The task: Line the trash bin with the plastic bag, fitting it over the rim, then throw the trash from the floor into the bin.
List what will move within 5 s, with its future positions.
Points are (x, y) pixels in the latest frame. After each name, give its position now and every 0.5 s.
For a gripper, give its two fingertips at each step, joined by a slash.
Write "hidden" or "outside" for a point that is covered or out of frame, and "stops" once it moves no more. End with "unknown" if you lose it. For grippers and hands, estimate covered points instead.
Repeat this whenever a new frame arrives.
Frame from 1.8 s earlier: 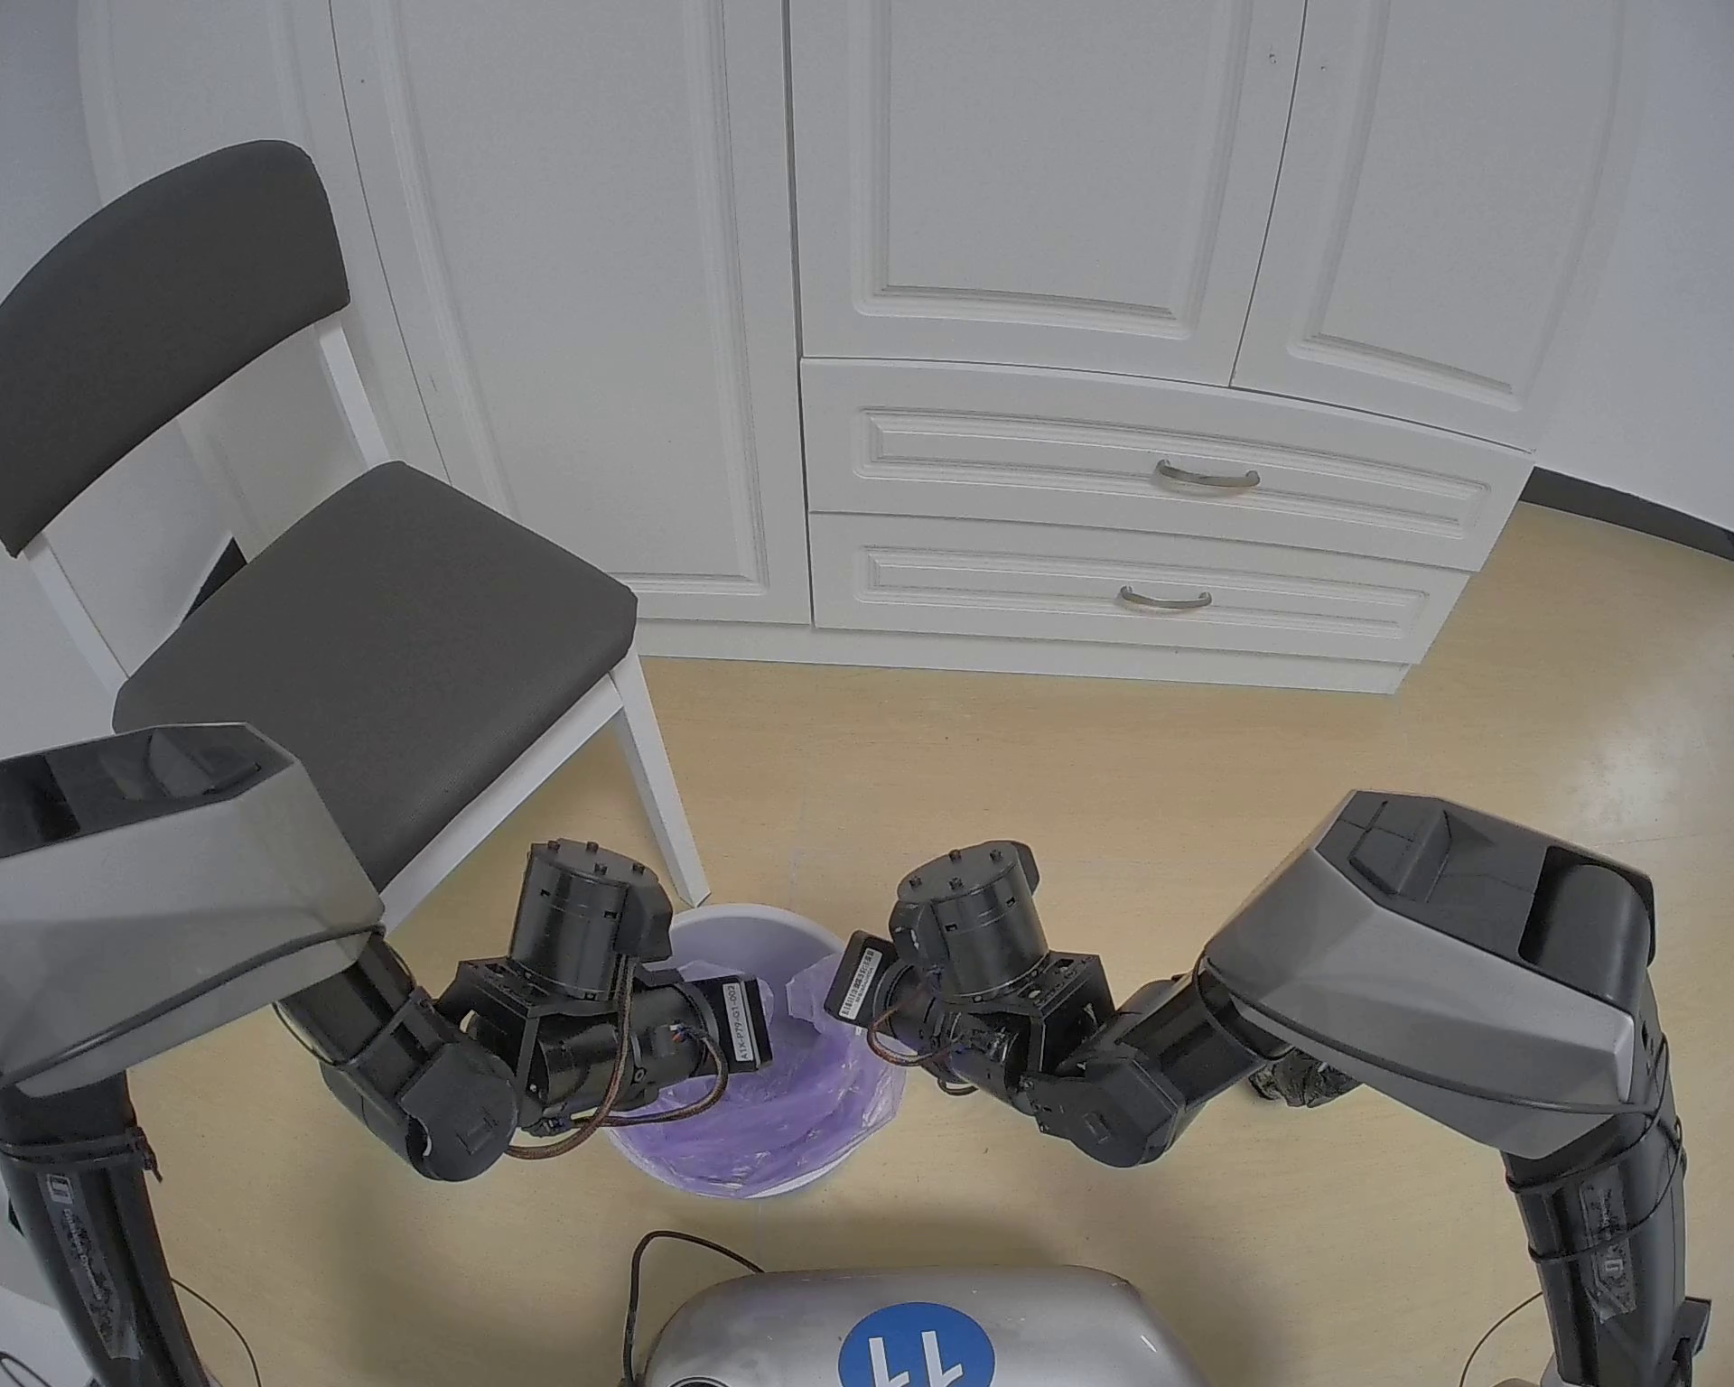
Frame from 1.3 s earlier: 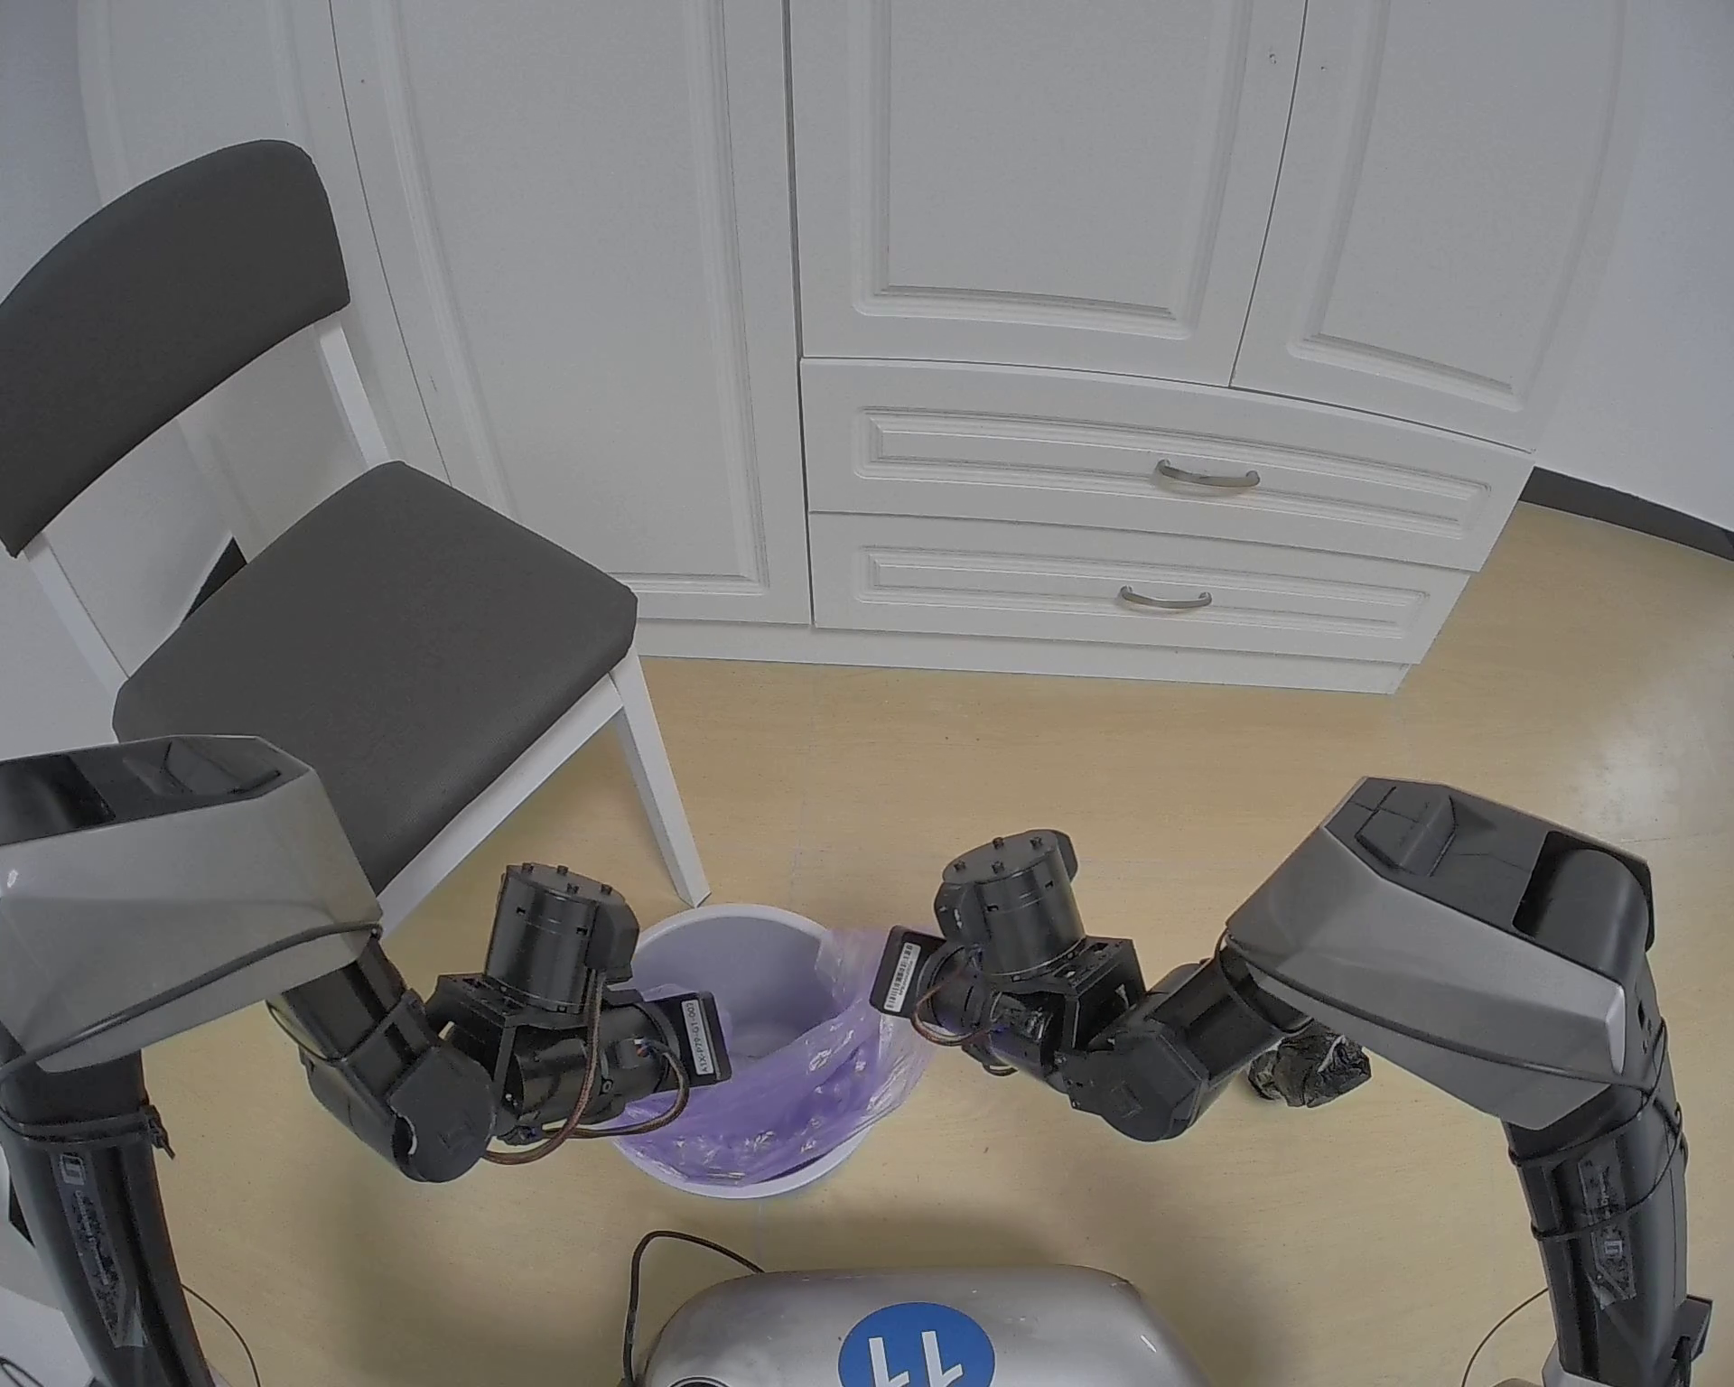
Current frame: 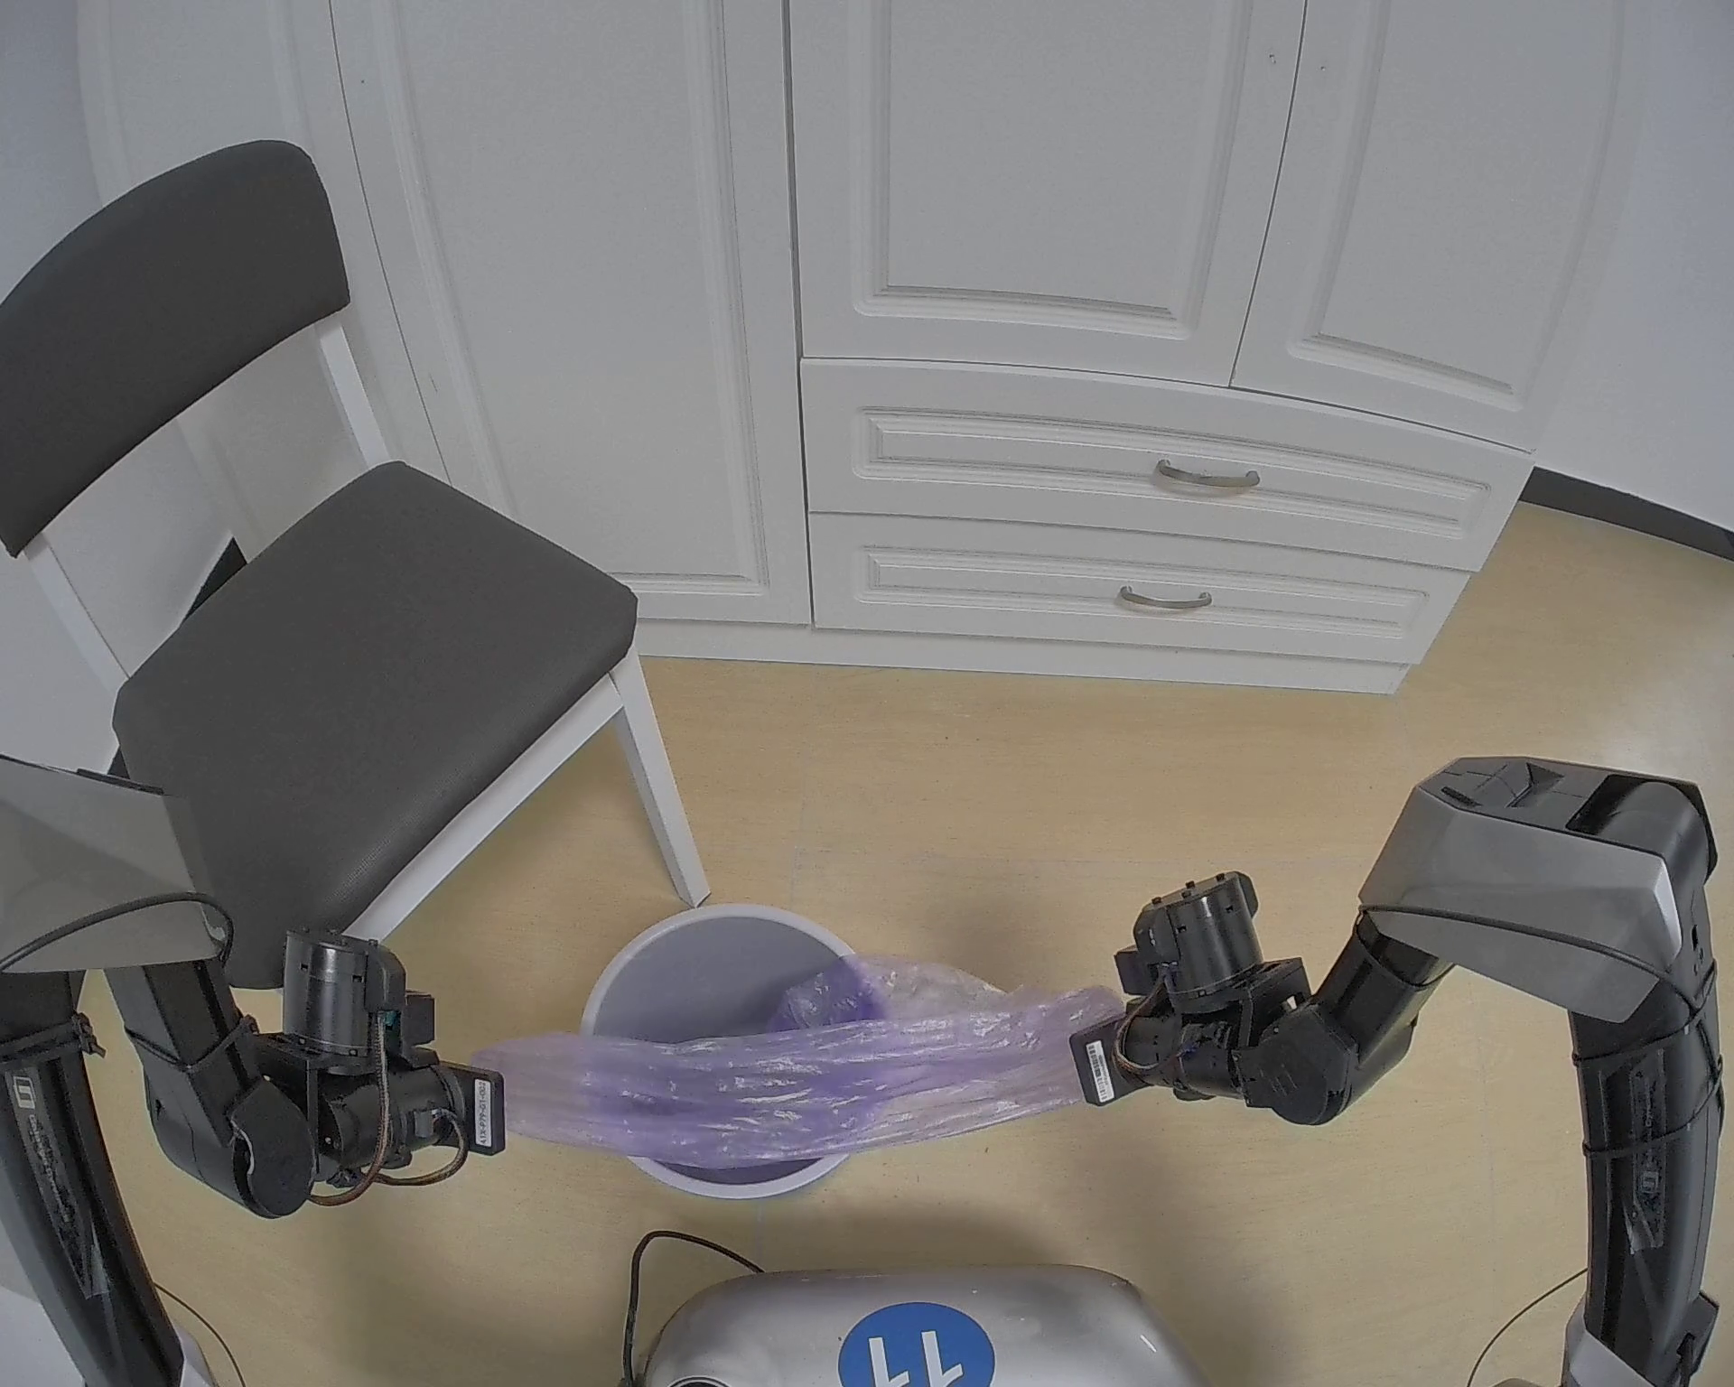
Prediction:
purple plastic bag: (799, 1073) (807, 1087) (816, 1104) (806, 1108) (791, 1108) stops
robot's left gripper: (480, 1080)/(486, 1081) (447, 1113)/(454, 1116) (440, 1139)/(447, 1143) (479, 1183)/(485, 1186) (517, 1132)/(523, 1133) (499, 1136)/(504, 1137) (495, 1135)/(501, 1136) (497, 1132)/(503, 1133) (495, 1130)/(501, 1131) (451, 1116)/(557, 1141) (445, 1101)/(555, 1164)
robot's right gripper: (1094, 1035)/(1099, 1033) (1128, 1093)/(1133, 1089) (1146, 1120)/(1150, 1116) (1121, 1142)/(1125, 1137) (1053, 1097)/(1058, 1094) (1031, 1072)/(1037, 1069) (977, 1115)/(1071, 1053) (1064, 1131)/(1115, 1046) (1092, 1039)/(1165, 966) (964, 1069)/(1076, 979) (888, 1200)/(1007, 1082)

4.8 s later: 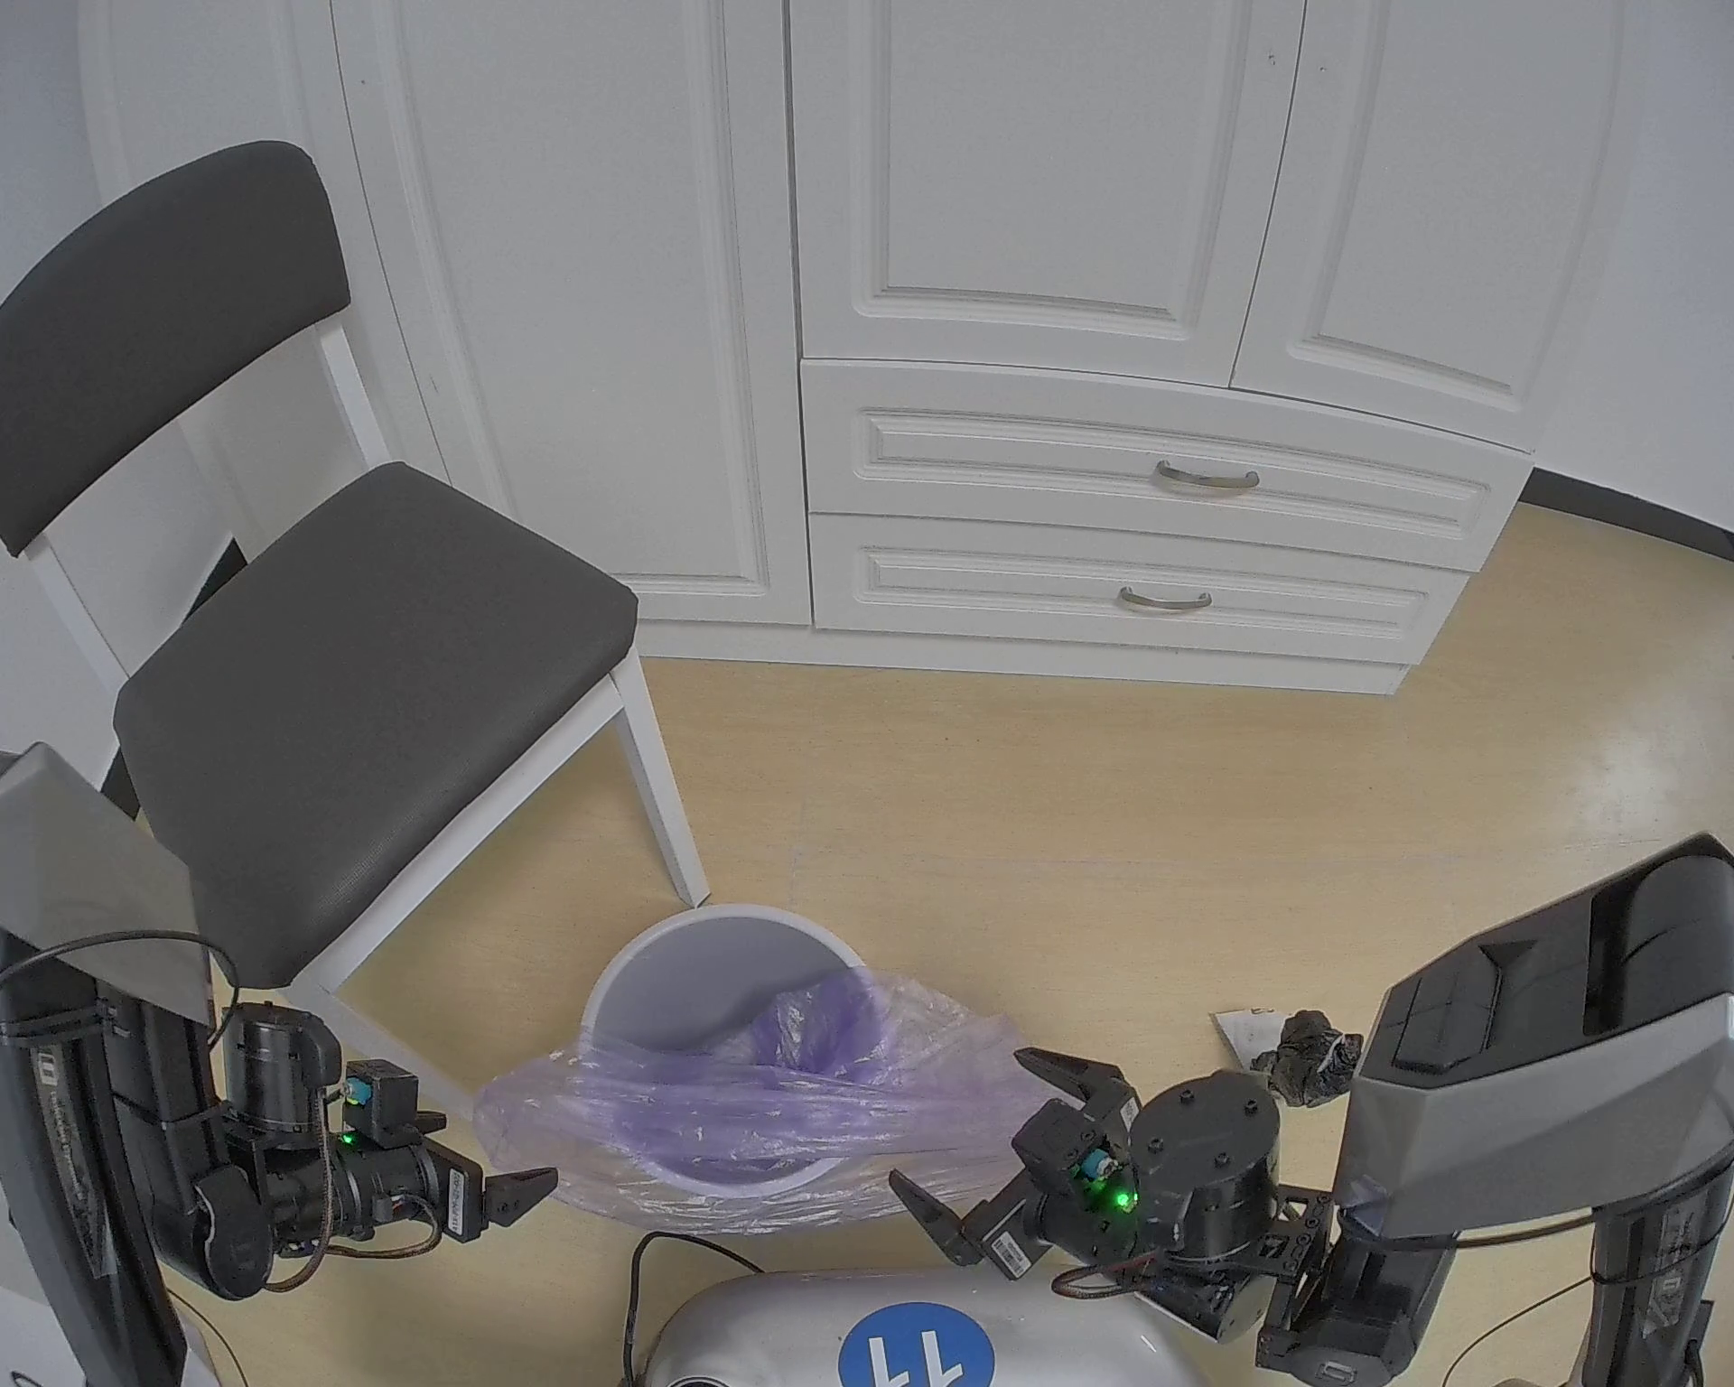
purple plastic bag: (786, 1105) (786, 1105) (786, 1105) (786, 1105) (786, 1105) (786, 1105) (786, 1105) (781, 1097) (769, 1077) (758, 1058) (754, 1037)
robot's left gripper: (443, 1126)/(551, 1178) (472, 1070)/(586, 1155) (547, 903)/(670, 1003) (342, 684)/(476, 777) (71, 564)/(179, 614) (71, 553)/(171, 592) (78, 562)/(179, 601) stops
robot's right gripper: (904, 1172)/(1022, 1059) (860, 1265)/(975, 1147) (842, 1299)/(950, 1180) (779, 1227)/(878, 1098) (900, 1155)/(952, 1015) (723, 1092)/(787, 958) (751, 1196)/(800, 1066) (753, 1191)/(799, 1068) (762, 1109)/(765, 1101) (709, 939)/(712, 933) (778, 815)/(781, 811)

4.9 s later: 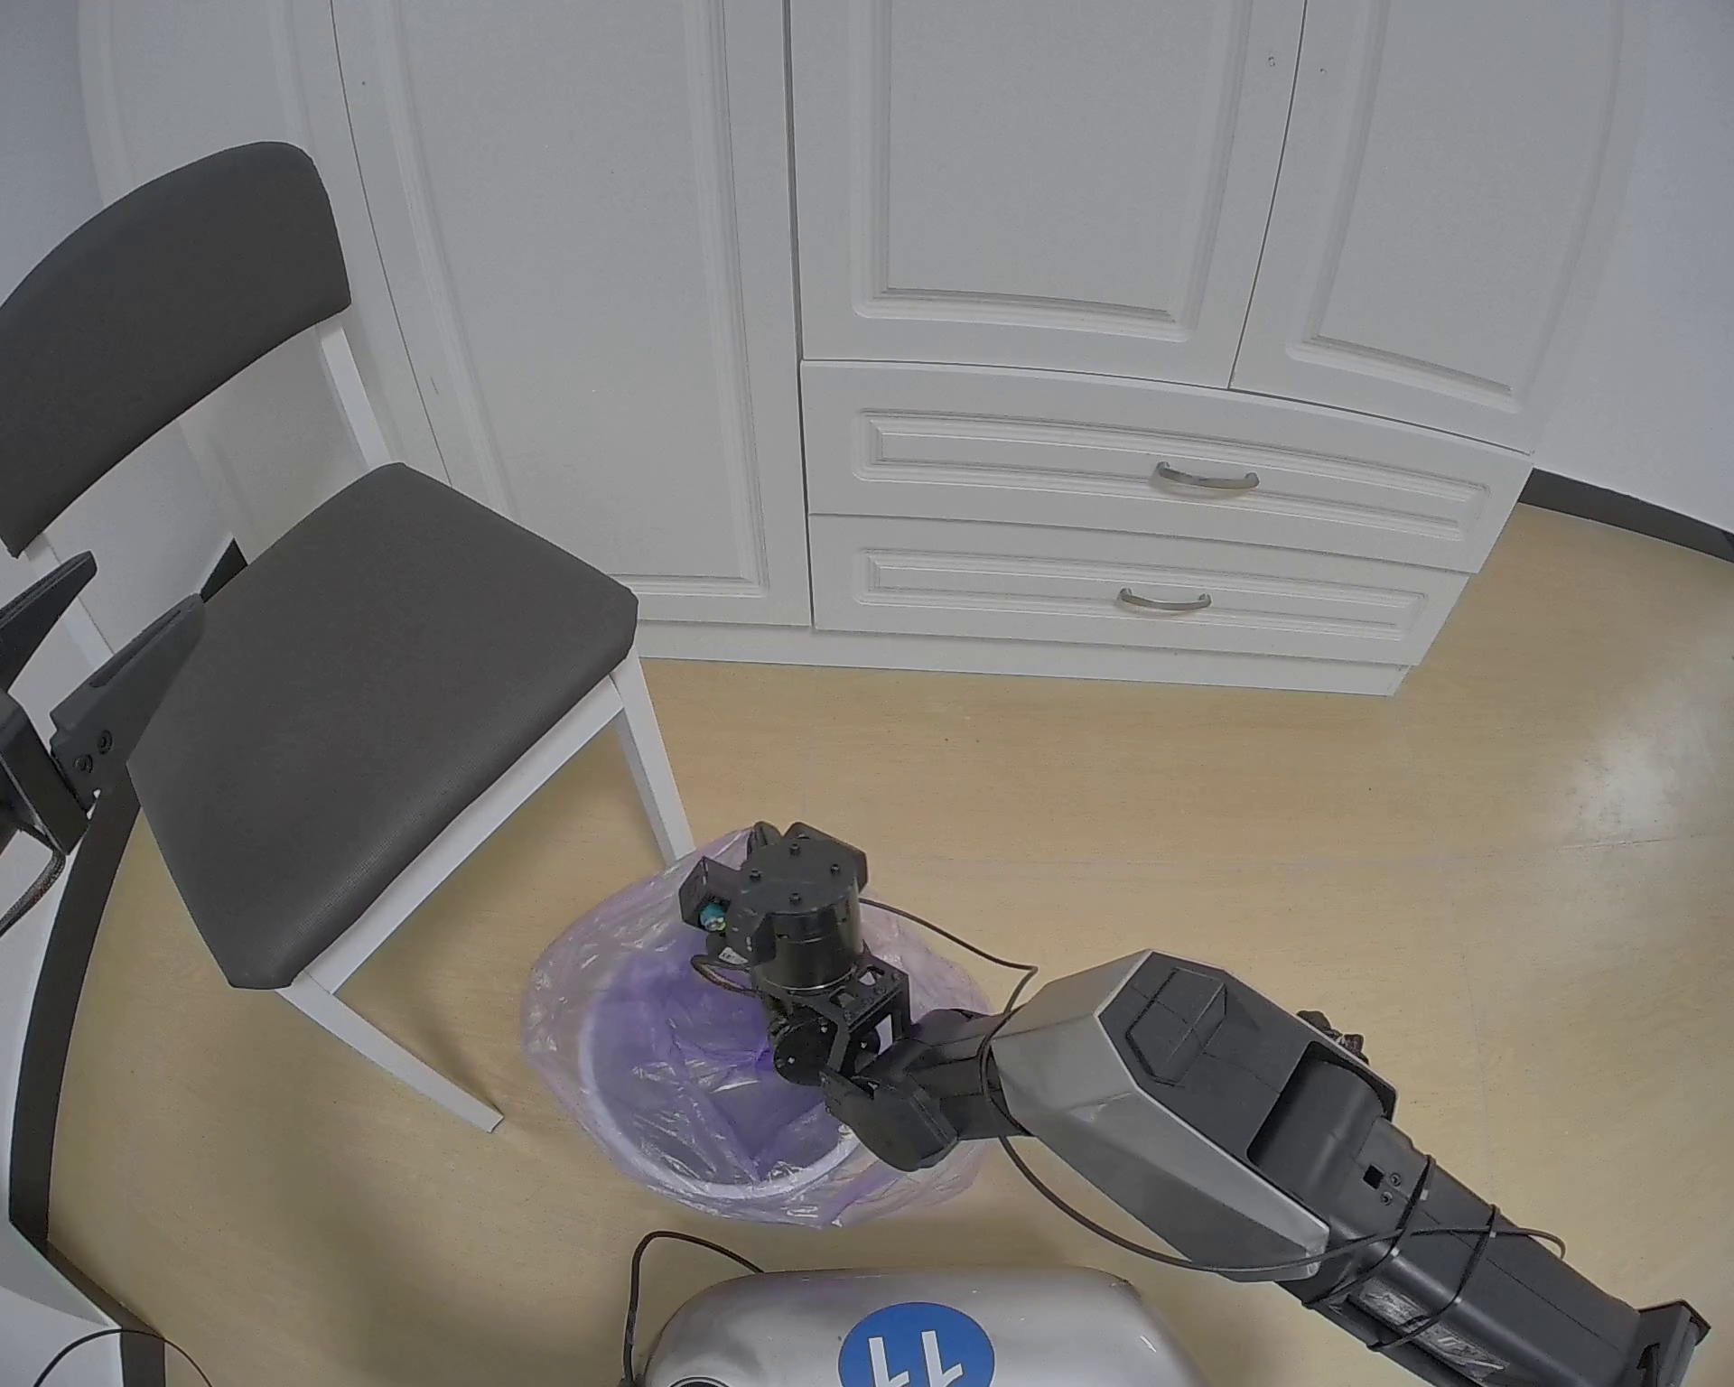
robot's left gripper: (87, 565)/(189, 604) (92, 574)/(195, 617) (116, 593)/(225, 662) (180, 650)/(288, 743) (389, 824)/(502, 871) (519, 949)/(641, 974) (506, 994)/(620, 1018) (497, 1002)/(608, 1022) (493, 1004)/(603, 1022) stops
robot's right gripper: (764, 833)/(768, 828) (775, 830)/(785, 820) (610, 875)/(704, 784) (607, 851)/(737, 756) (818, 934)/(971, 915) (928, 953)/(1064, 972) (931, 1025)/(1063, 1031) (971, 875)/(1074, 935) (919, 931)/(1044, 967) (888, 1053)/(1029, 1025) (917, 1096)/(1053, 1041)

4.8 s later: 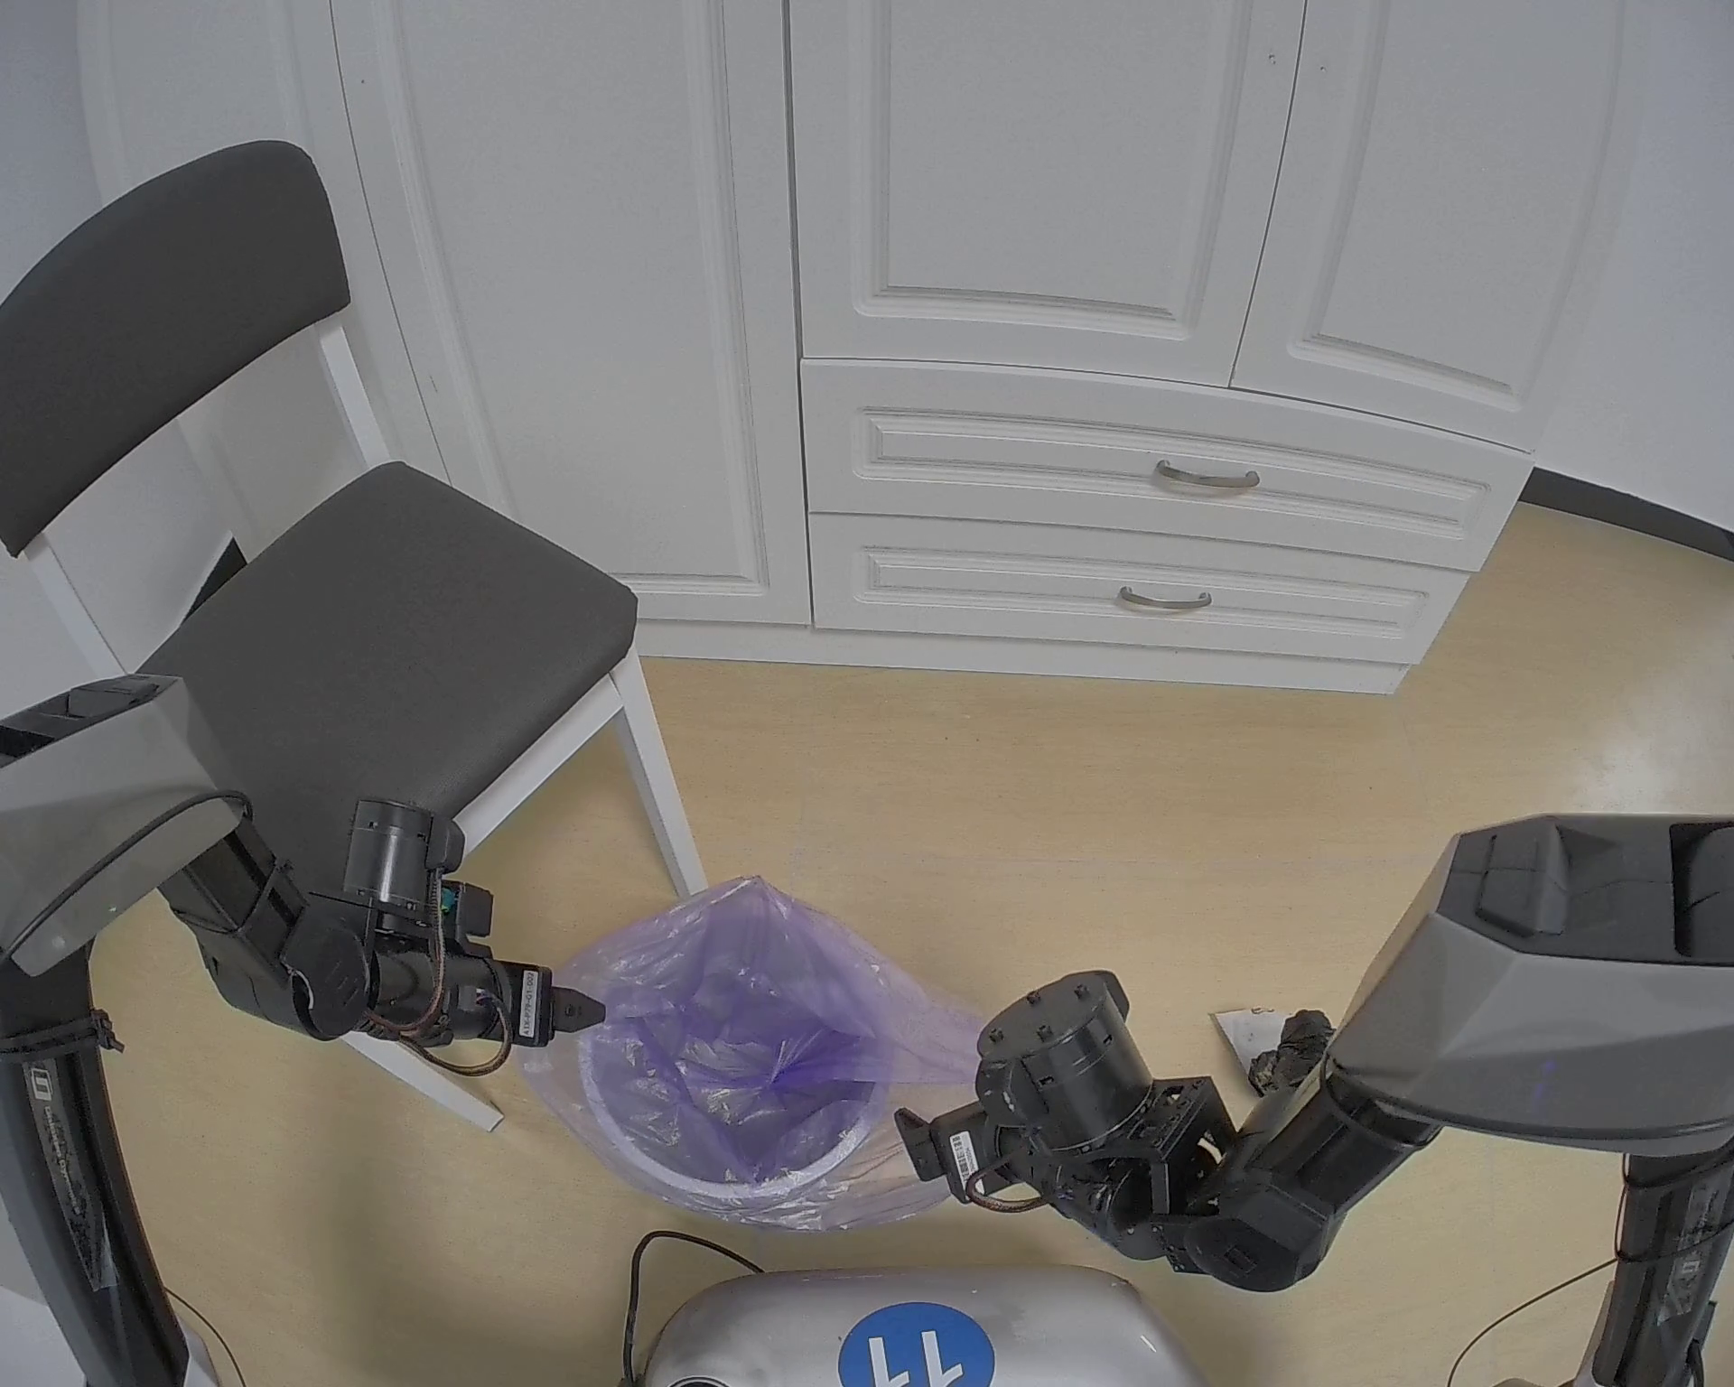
robot's left gripper: (489, 995)/(598, 1011) (473, 987)/(584, 998) (450, 954)/(562, 954) (448, 944)/(558, 939) (473, 960)/(584, 954) (472, 971)/(581, 965) (459, 968)/(566, 961) (463, 991)/(572, 989) (461, 991)/(575, 1000) (474, 1003)/(593, 1018) (476, 989)/(598, 1009)
robot's right gripper: (909, 1114)/(1047, 1057) (939, 1055)/(1070, 1014) (927, 951)/(1055, 949) (940, 917)/(1061, 929) (946, 879)/(1064, 901) (947, 921)/(1064, 936) (971, 960)/(1088, 964) (959, 952)/(1080, 957) (936, 919)/(1057, 925) (925, 968)/(1043, 958) (910, 968)/(1022, 945)

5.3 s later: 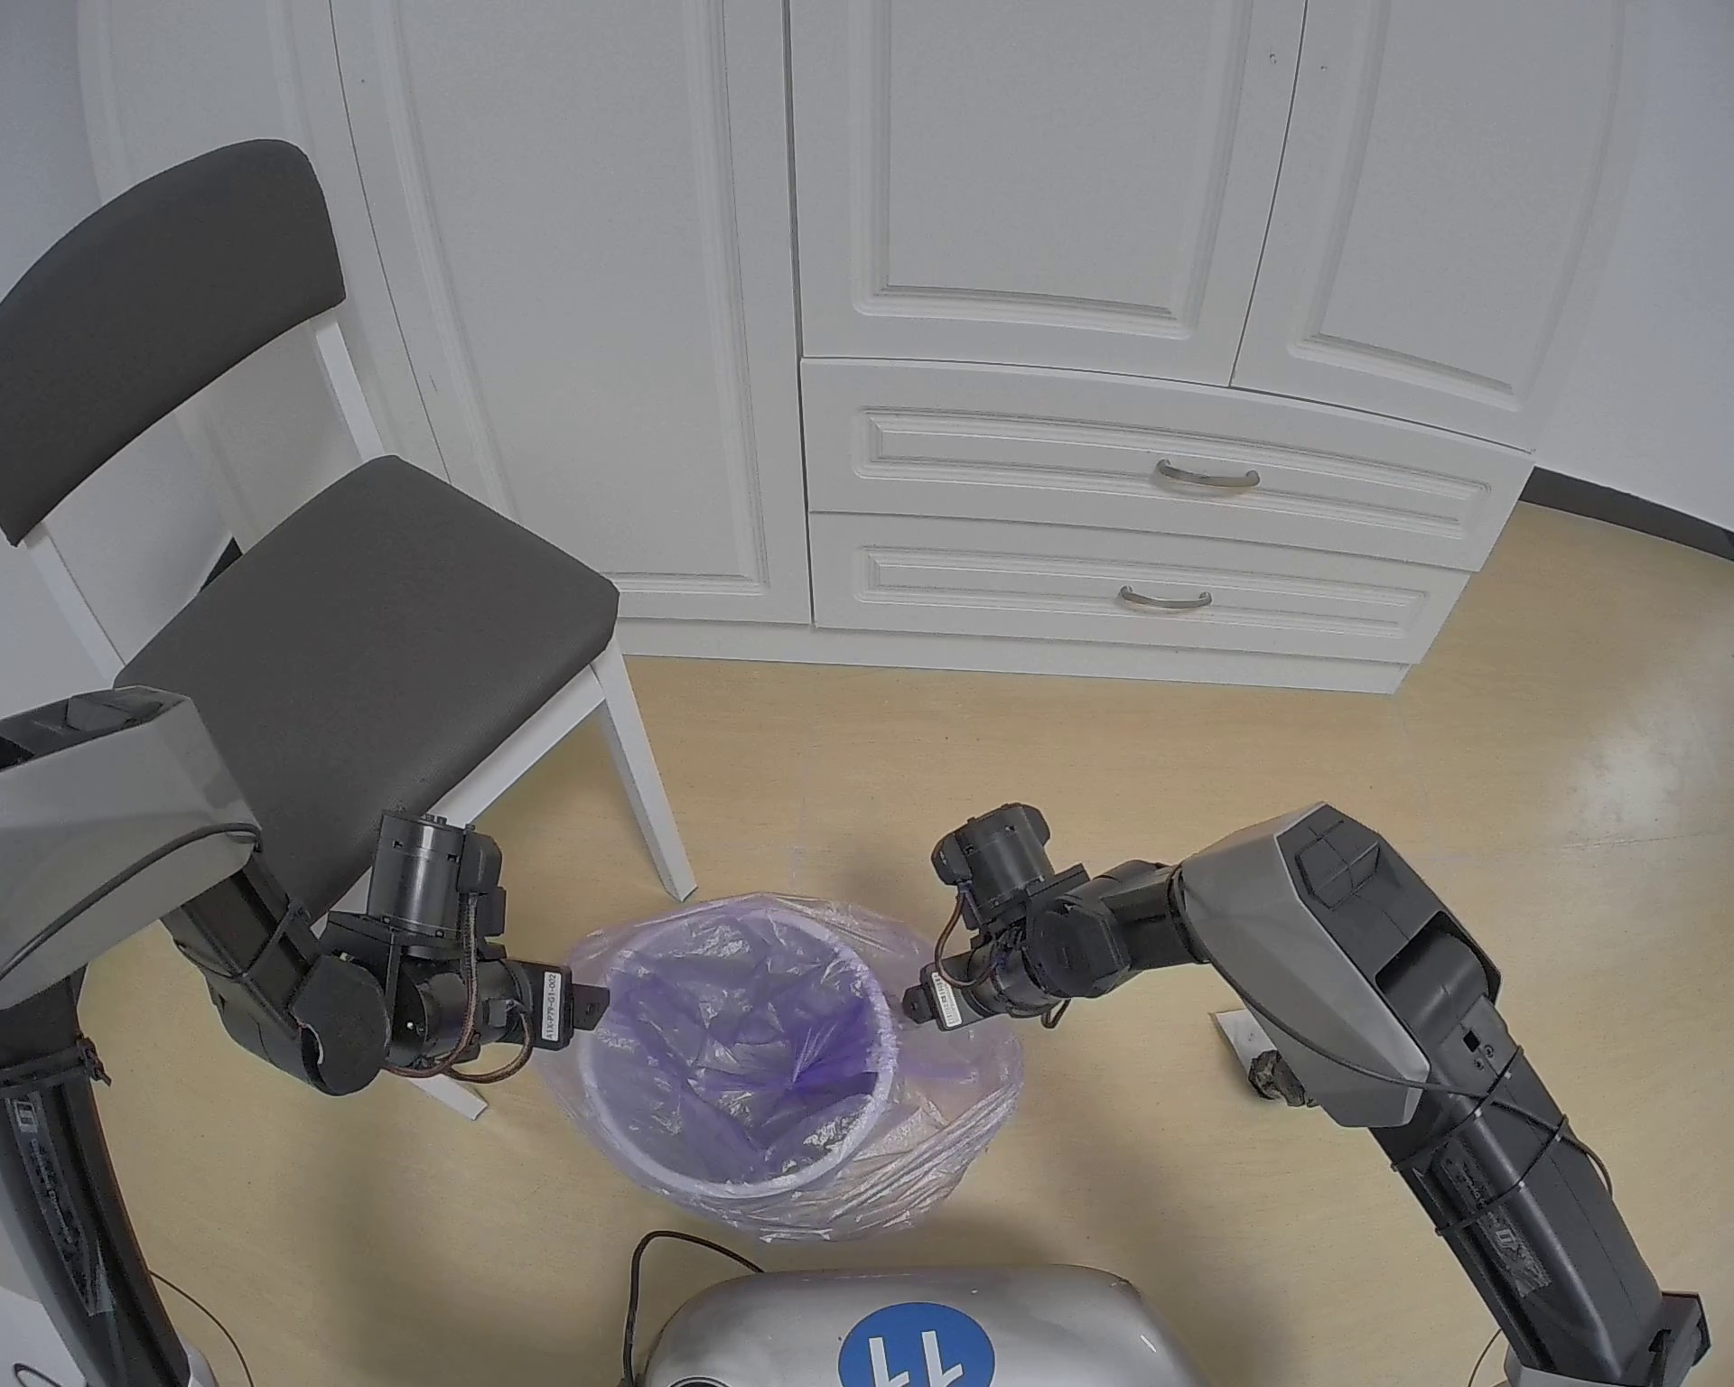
white round trash bin: (737, 1051) (737, 1051) (737, 1051) (737, 1051) (737, 1051) (737, 1051) (737, 1051) (740, 1046) (747, 1035) (755, 1021) (763, 1008)
robot's left gripper: (477, 974)/(600, 994) (468, 982)/(590, 1003) (490, 1019)/(614, 1042) (539, 990)/(668, 1020) (534, 1033)/(658, 1069) (468, 1068)/(598, 1099) (453, 1082)/(580, 1105) (458, 1100)/(578, 1113) (462, 1084)/(577, 1089) (476, 1020)/(586, 1015) (491, 986)/(596, 963)
robot's right gripper: (917, 1005)/(1021, 970) (940, 965)/(1050, 933) (953, 980)/(1074, 953) (962, 990)/(1088, 938) (979, 993)/(1105, 932) (1007, 968)/(1131, 911) (1017, 954)/(1141, 898) (1017, 958)/(1141, 903) (1016, 962)/(1140, 907) (1015, 968)/(1138, 912) (1003, 952)/(1126, 899)

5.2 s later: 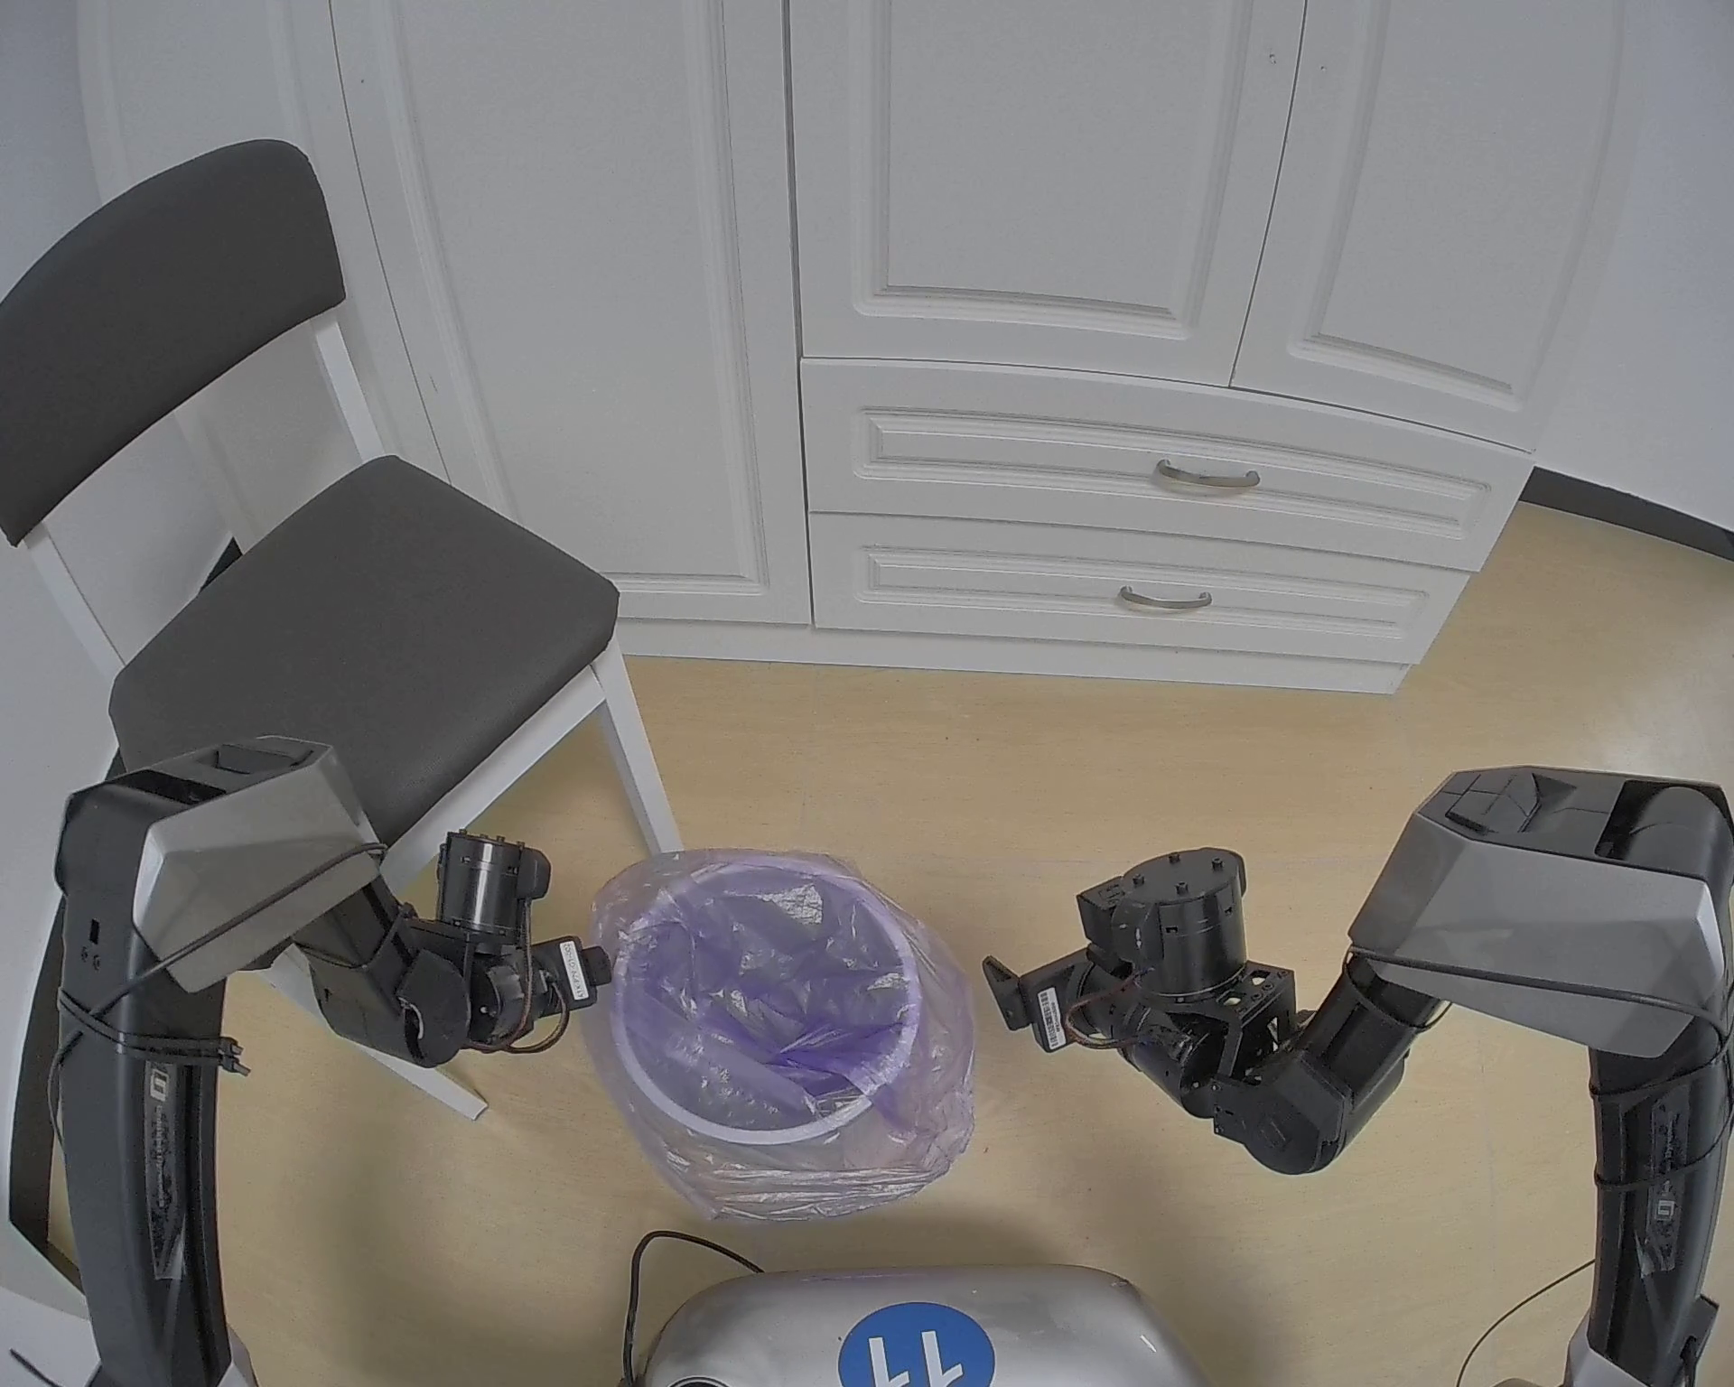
robot's left gripper: (495, 988)/(601, 963) (509, 1003)/(632, 991) (573, 981)/(709, 991) (622, 989)/(750, 1013) (572, 1050)/(701, 1082) (515, 1083)/(650, 1106) (487, 1080)/(617, 1089) (473, 1087)/(593, 1081) (475, 1070)/(587, 1056) (490, 1047)/(600, 1031) (496, 1057)/(611, 1050)
robot's right gripper: (997, 962)/(1120, 908) (986, 976)/(1111, 918) (1006, 977)/(1128, 903) (1039, 985)/(1158, 896) (1049, 1010)/(1164, 913) (1050, 1018)/(1164, 919) (1050, 1021)/(1163, 922) (1050, 1022)/(1162, 923) (1050, 1024)/(1161, 927) (1049, 1025)/(1157, 932) (1040, 1007)/(1151, 921)

